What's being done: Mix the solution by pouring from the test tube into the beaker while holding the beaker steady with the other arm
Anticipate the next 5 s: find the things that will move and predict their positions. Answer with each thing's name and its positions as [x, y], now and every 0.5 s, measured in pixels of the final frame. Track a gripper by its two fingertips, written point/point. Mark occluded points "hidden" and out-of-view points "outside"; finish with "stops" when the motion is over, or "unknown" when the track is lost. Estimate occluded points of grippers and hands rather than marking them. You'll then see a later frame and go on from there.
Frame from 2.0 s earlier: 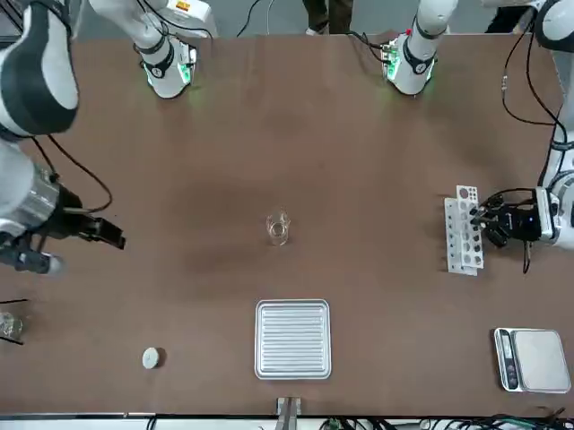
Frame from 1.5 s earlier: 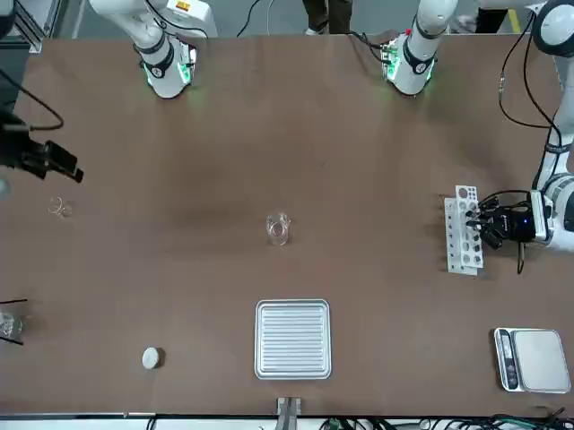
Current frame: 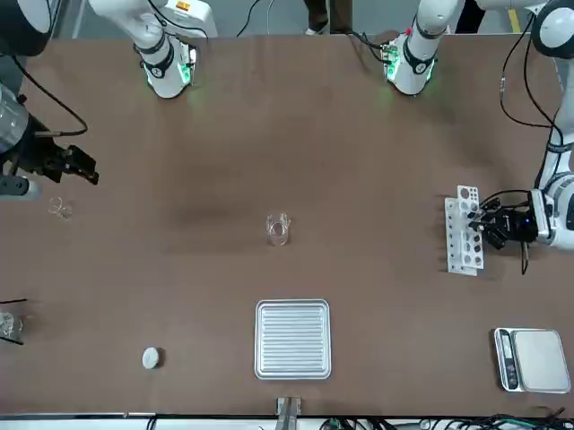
right gripper: [469, 215]/[470, 225] [468, 216]/[469, 228] [468, 217]/[470, 232] [471, 211]/[474, 242] [482, 211]/[487, 245] [509, 198]/[515, 233] [515, 185]/[513, 220] [482, 197]/[475, 231] [457, 194]/[449, 232] [443, 200]/[440, 241] [435, 212]/[442, 254]

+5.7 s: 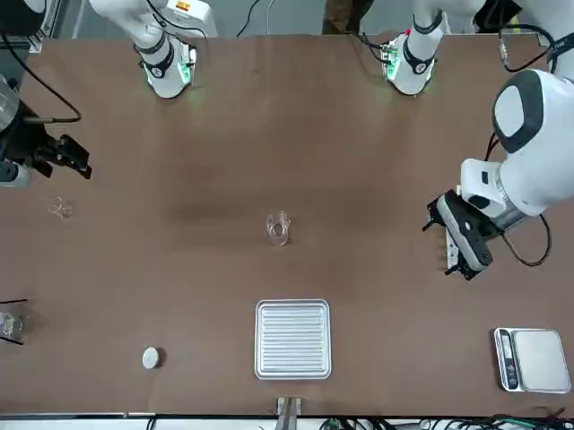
right gripper: [423, 229]/[446, 273] [438, 235]/[472, 270] [458, 235]/[496, 262] [482, 226]/[526, 245] [491, 215]/[534, 228] [500, 205]/[542, 210] [507, 194]/[549, 193] [507, 183]/[549, 184] [500, 187]/[541, 189] stops

